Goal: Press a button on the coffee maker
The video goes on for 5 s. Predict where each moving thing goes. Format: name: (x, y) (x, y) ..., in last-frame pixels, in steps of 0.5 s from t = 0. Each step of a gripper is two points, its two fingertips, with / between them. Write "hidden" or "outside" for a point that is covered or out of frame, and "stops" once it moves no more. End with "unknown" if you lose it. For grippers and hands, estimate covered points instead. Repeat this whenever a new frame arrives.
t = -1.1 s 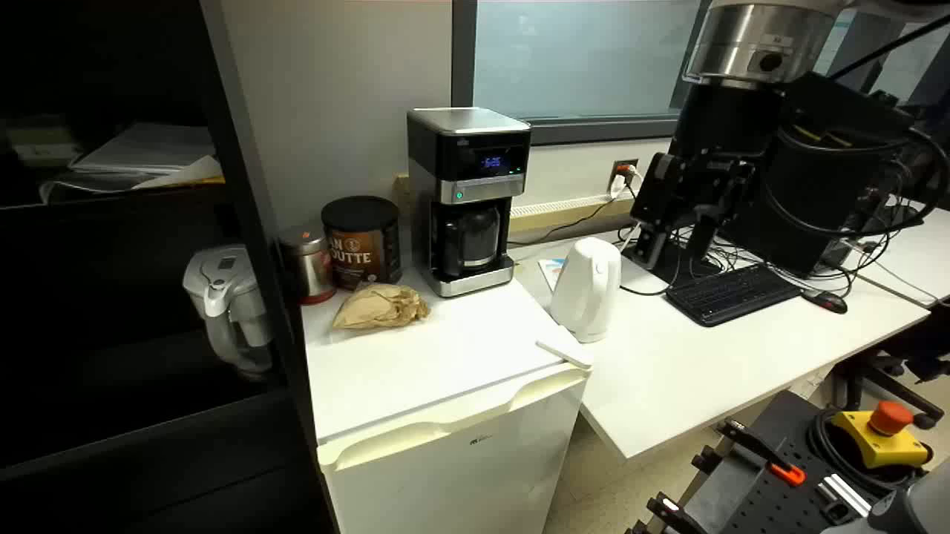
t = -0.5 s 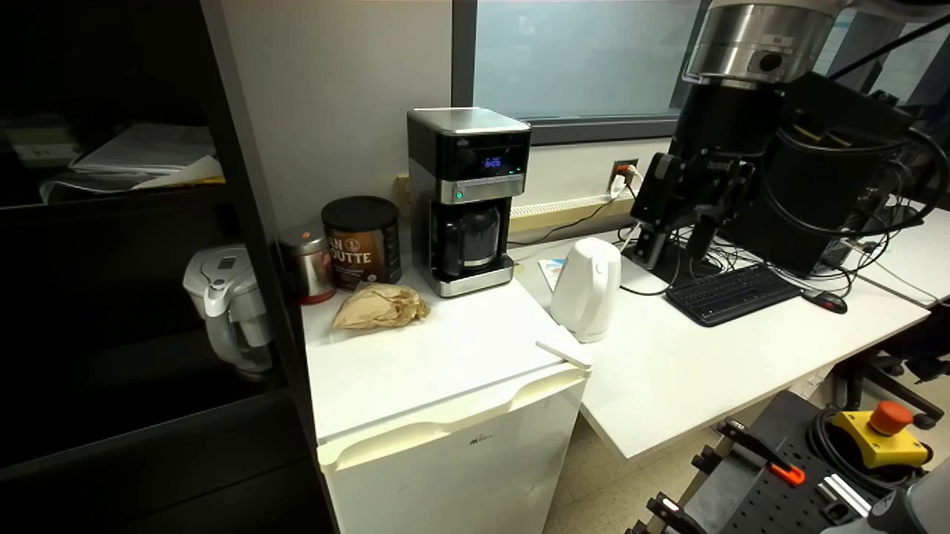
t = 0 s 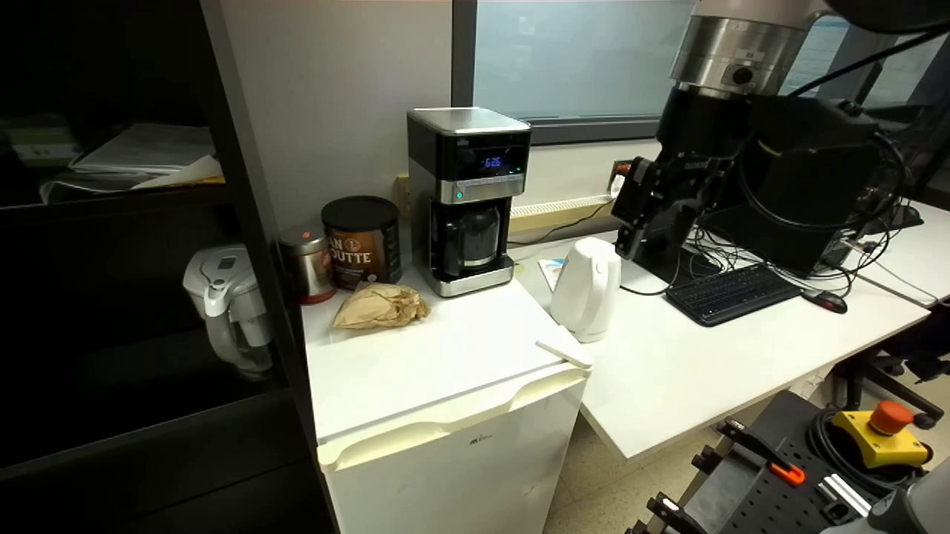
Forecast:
gripper: (674, 242)/(626, 255) (648, 217)/(598, 238) (642, 208)/(606, 226) (614, 200)/(608, 203) (590, 183)/(588, 184) (573, 180)/(572, 180) (557, 177)/(556, 178) (540, 176)/(539, 177) (526, 179)/(524, 179) stops

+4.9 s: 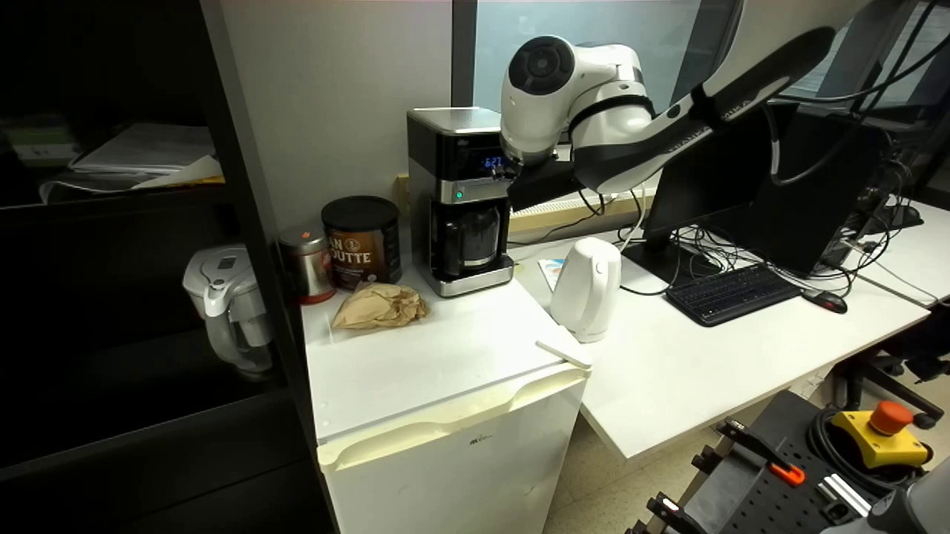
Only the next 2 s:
gripper: (520, 179)/(519, 179) (520, 184)/(519, 184) (536, 191)/(536, 191) (551, 204)/(550, 204) (558, 221)/(557, 221)

